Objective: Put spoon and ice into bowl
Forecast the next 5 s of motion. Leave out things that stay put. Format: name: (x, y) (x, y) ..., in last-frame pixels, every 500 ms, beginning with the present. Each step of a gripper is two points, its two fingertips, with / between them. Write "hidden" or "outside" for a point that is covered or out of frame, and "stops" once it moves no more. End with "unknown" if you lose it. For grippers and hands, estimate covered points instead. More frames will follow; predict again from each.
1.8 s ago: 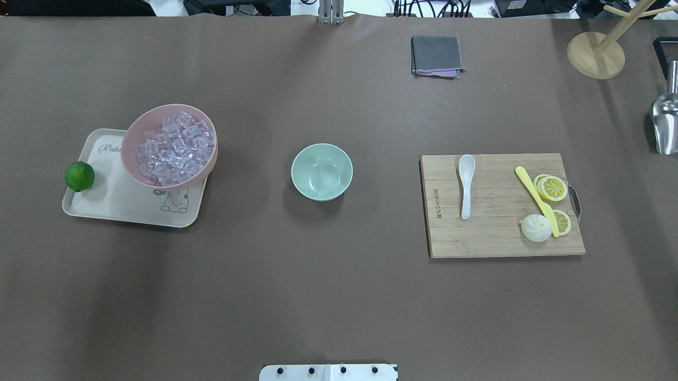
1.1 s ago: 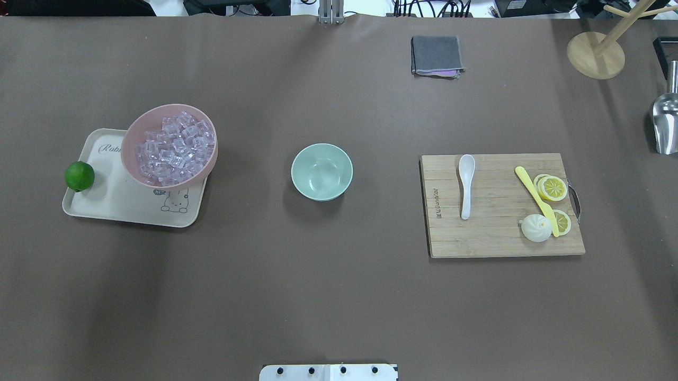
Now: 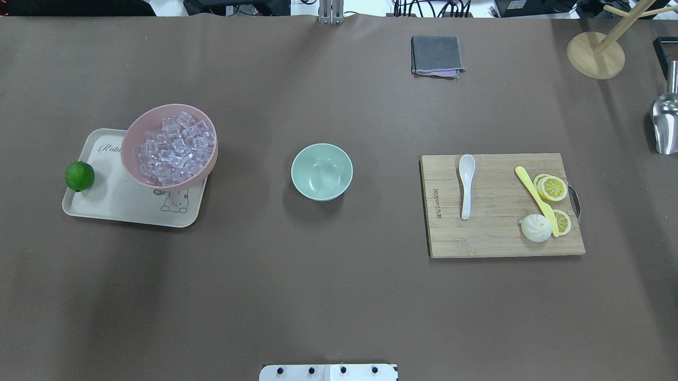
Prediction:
robot's left gripper: outside outside outside outside outside outside outside outside/(17, 96) (77, 100)/(112, 105) (156, 125)/(191, 129) (158, 129)/(193, 134)

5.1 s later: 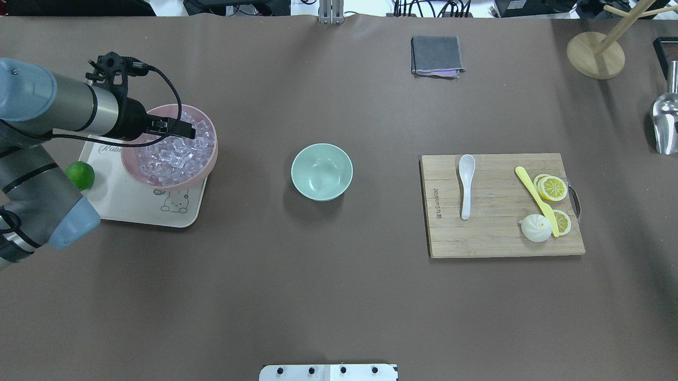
robot's left gripper: (159, 129)/(193, 134) (160, 130)/(194, 134) (165, 135)/(197, 139) (173, 138)/(201, 142) (180, 140)/(198, 142) (187, 135)/(189, 135) (180, 130)/(181, 131) (164, 131)/(191, 134) (172, 136)/(189, 137) (174, 139)/(191, 141) (176, 145)/(193, 147)
robot's right gripper: outside (635, 131)/(672, 136) (600, 138)/(636, 146) (576, 138)/(613, 147) (555, 135)/(592, 144) (551, 134)/(588, 144) stops

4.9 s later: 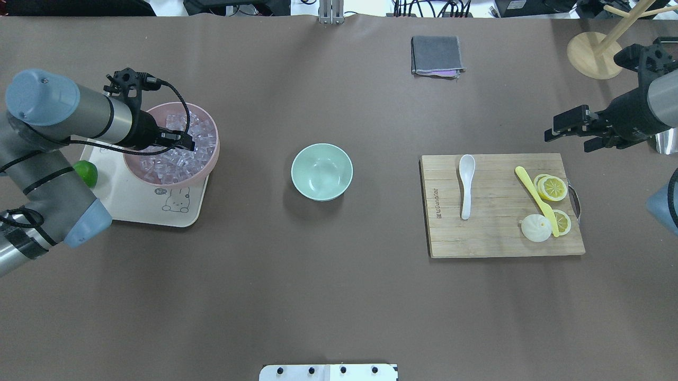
white ceramic spoon: (466, 184) (466, 184) (466, 184) (466, 184) (466, 184) (466, 184) (466, 184) (466, 184) (465, 184) (463, 183) (457, 164)
clear ice cube: (193, 146) (189, 148) (186, 148) (183, 135) (187, 118) (199, 104) (206, 97) (207, 97) (208, 97) (210, 98) (248, 116)
robot's left gripper: (176, 144)/(193, 146) (174, 147)/(191, 149) (180, 147)/(187, 148) (175, 132)/(183, 133) (178, 118)/(186, 119) (189, 104)/(197, 104) (199, 97)/(208, 97) (200, 98)/(208, 97) (200, 98)/(209, 98) (204, 99)/(212, 99) (226, 107)/(235, 106)
robot's right gripper: (547, 138)/(584, 147) (546, 137)/(583, 147) (546, 137)/(583, 147) (542, 140)/(578, 149) (505, 161)/(543, 167) (467, 179)/(506, 183) (449, 190)/(485, 193) (450, 195)/(477, 197) (455, 197)/(476, 199) (460, 191)/(467, 192) (457, 175)/(464, 176)

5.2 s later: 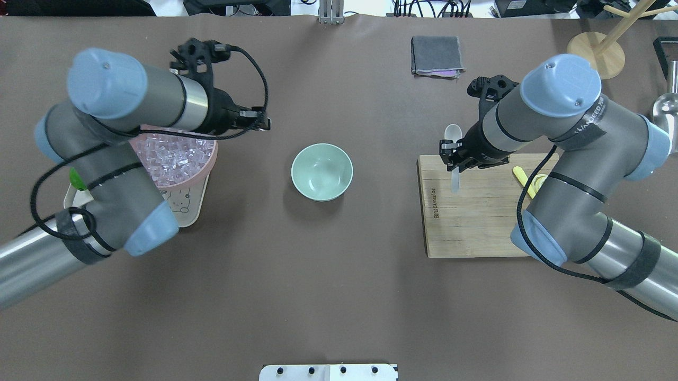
white ceramic spoon: (453, 155) (435, 146) (416, 154) (387, 163) (357, 171) (334, 178) (319, 181) stops
clear ice cube: (268, 125) (317, 159) (329, 175) (327, 181) (324, 187) stops
robot's left gripper: (258, 124)/(266, 123) (306, 162)/(315, 162) (308, 172)/(325, 173) (259, 130)/(297, 134) (193, 86)/(229, 92) (154, 72)/(190, 81) (145, 70)/(180, 80) (138, 73)/(174, 82) (74, 63)/(111, 75) outside/(25, 89) outside
robot's right gripper: (451, 167)/(458, 168) (431, 157)/(438, 158) (413, 167)/(420, 168) (390, 185)/(397, 185) (353, 186)/(361, 186) (328, 186)/(336, 186) (310, 185)/(323, 186) (310, 165)/(348, 168) (404, 139)/(446, 138) (514, 138)/(557, 136) (603, 122)/(646, 122)

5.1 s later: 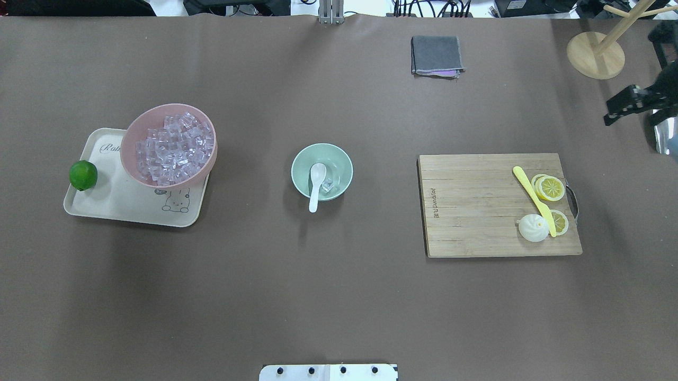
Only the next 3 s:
robot's right gripper: (615, 123)/(657, 123) outside outside stops

